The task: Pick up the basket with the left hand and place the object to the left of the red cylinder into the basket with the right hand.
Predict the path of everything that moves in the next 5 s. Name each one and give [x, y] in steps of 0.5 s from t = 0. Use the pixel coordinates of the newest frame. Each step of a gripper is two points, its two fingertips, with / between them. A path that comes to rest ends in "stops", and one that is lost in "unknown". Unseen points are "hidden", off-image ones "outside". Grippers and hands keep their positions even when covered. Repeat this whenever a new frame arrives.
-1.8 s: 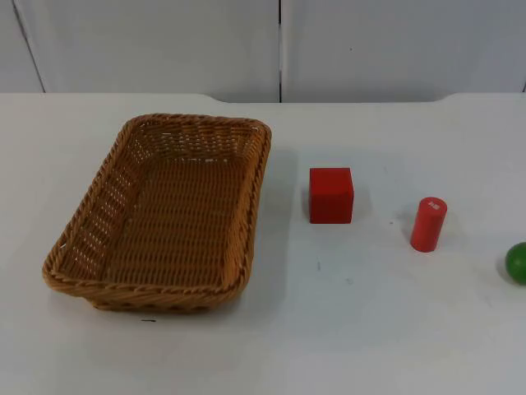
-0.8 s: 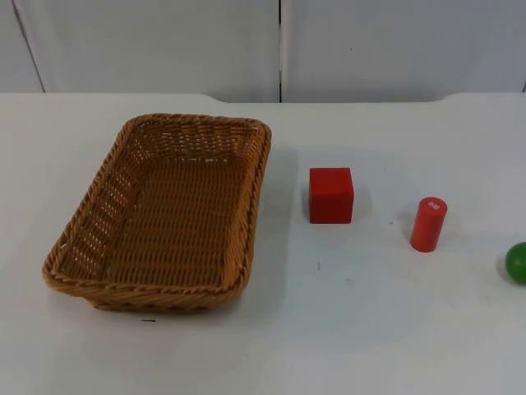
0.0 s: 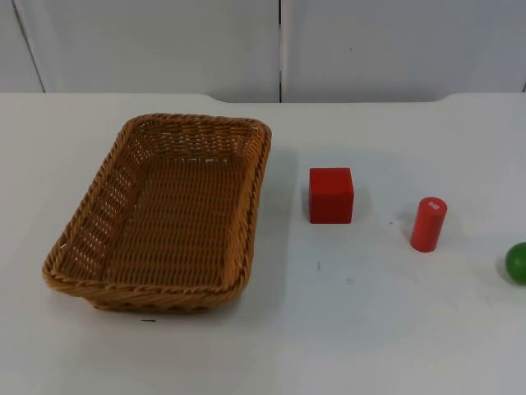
left gripper: outside outside outside outside outside [51, 68]/[0, 79] [81, 101]/[0, 113] [101, 152]/[20, 163] [126, 166]/[51, 174] [143, 183]/[74, 192] [147, 198]/[80, 207]

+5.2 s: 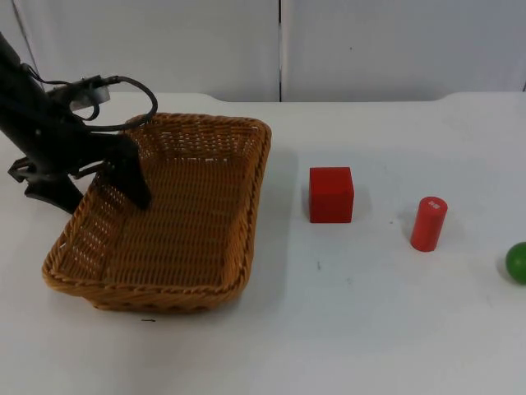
brown wicker basket: [161, 213] [161, 213] [161, 213] [161, 208] [159, 184] [158, 160] [99, 139] [12, 76] [60, 137] [55, 141] [61, 134]
left gripper: [145, 203]/[79, 211] [130, 208]/[89, 205] [131, 208]/[95, 204] [129, 204]/[96, 199] [123, 181]/[90, 175] [118, 158]/[85, 151] [43, 129]/[3, 123] [0, 62]/[0, 55] [0, 114]/[0, 107] [0, 119]/[0, 112] [3, 117]/[0, 110]

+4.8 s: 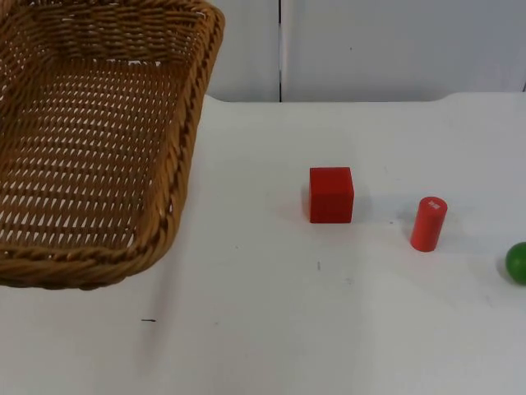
brown wicker basket: [52, 144] [74, 119] [75, 119] [72, 123] [67, 128] stops
left gripper: [0, 122]/[0, 115] [8, 109]/[0, 103] [10, 109]/[0, 103] [8, 111]/[0, 104] [4, 112]/[0, 106] stops
right gripper: outside outside outside outside outside [433, 85]/[449, 45] [387, 158]/[399, 118] [351, 185]/[359, 147] [333, 207]/[342, 168] [315, 233]/[324, 191] [320, 227]/[326, 190]

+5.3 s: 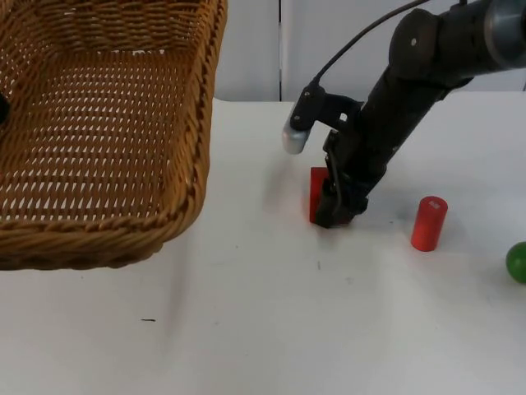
red cube: [332, 195] [334, 179] [348, 99] [364, 35] [361, 0] [312, 11] [231, 38] [150, 65] [99, 82] [92, 85] [86, 88]
right gripper: [323, 224]/[328, 189] [325, 205]/[330, 173] [339, 131]/[345, 98] [352, 61]/[359, 36] [351, 11]/[357, 0] [300, 22]/[308, 9] [213, 56]/[224, 31] [126, 91]/[141, 53] [77, 102]/[95, 57] [86, 80]/[107, 35] [95, 58]/[119, 12]

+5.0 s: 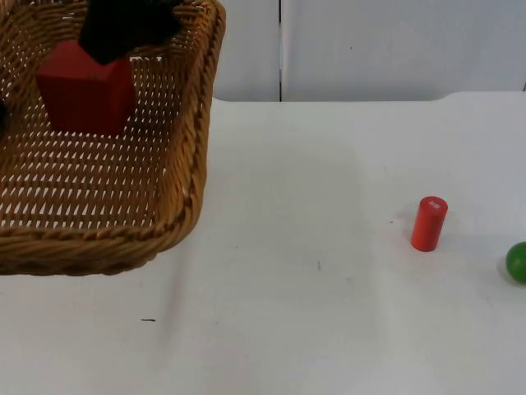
brown wicker basket: [62, 133] [59, 136] [58, 138] [64, 142] [95, 160] [119, 177] [132, 192] [145, 208] [146, 216] [146, 210] [148, 210]
red cube: [86, 88] [84, 92] [84, 92] [89, 97] [116, 118] [137, 140] [151, 162] [165, 184] [169, 192] [169, 186] [169, 187]
left gripper: [0, 118]/[0, 111] [0, 118]/[0, 112] [0, 118]/[0, 112] [6, 124]/[2, 117] [38, 149]/[12, 143] [66, 172]/[28, 166] [87, 191]/[51, 185] [108, 211]/[75, 205] [113, 218]/[80, 212] [114, 211]/[81, 205] [107, 184]/[67, 185]
right gripper: [95, 58]/[119, 12] [170, 41]/[189, 0] [256, 21]/[271, 0] outside outside outside outside outside outside outside outside

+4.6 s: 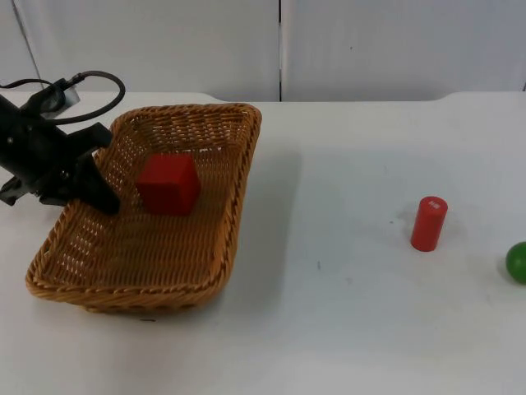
left gripper: [113, 209]/[81, 203] [105, 178]/[64, 180] [97, 146]/[47, 157] [85, 115]/[31, 132] [55, 83]/[17, 99] [26, 52]/[3, 66] outside outside outside outside outside

